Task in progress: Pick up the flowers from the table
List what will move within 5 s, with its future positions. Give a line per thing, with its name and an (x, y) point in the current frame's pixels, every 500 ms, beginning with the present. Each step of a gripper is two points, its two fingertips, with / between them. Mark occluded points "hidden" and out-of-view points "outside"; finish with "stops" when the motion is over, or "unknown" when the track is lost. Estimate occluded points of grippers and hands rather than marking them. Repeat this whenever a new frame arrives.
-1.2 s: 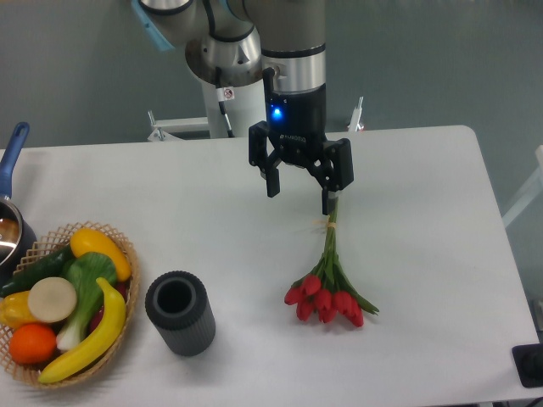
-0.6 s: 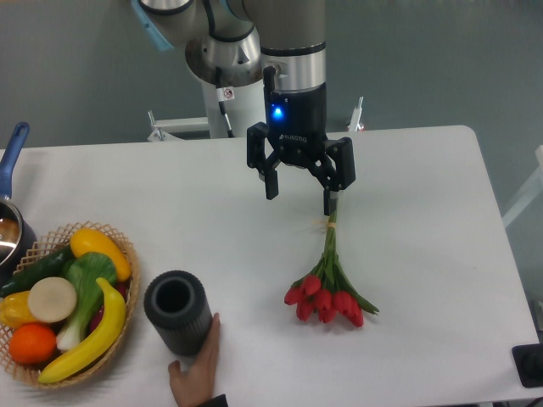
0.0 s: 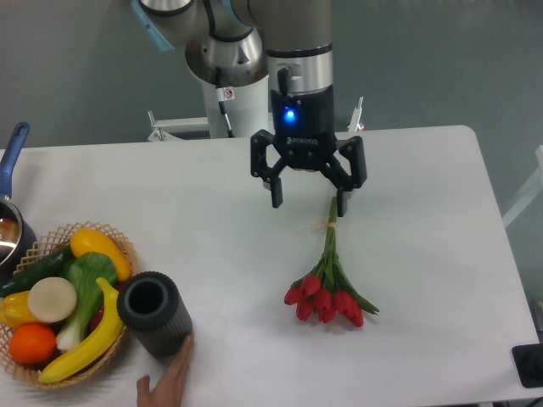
bunch of red tulips: (329, 282) (329, 282) (329, 282) (329, 282) (329, 282) (329, 282) (329, 282) (329, 282) (327, 282) (328, 279) (332, 269)
gripper: (337, 214)/(278, 206) (359, 211)/(302, 210) (367, 211)/(318, 209) (360, 228)/(316, 214) (351, 247)/(309, 232) (354, 254)/(312, 239) (348, 260)/(308, 245) (345, 266)/(307, 251) (335, 265)/(314, 257) (333, 265)/(318, 259) (340, 252)/(323, 246)

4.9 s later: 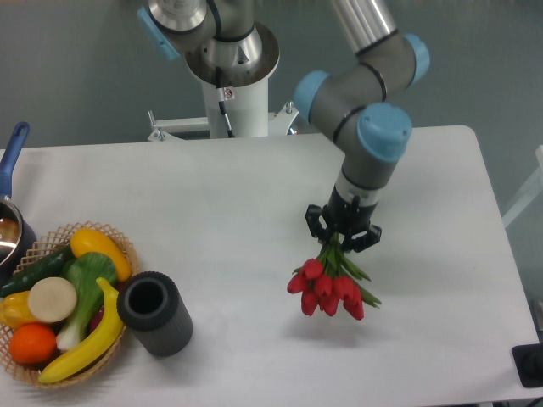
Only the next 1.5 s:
bunch of red tulips: (331, 272) (328, 246) (311, 217) (301, 200)
gripper: (339, 255)/(322, 249) (343, 232)/(322, 227) (312, 222)/(287, 213) (300, 215)/(275, 204)

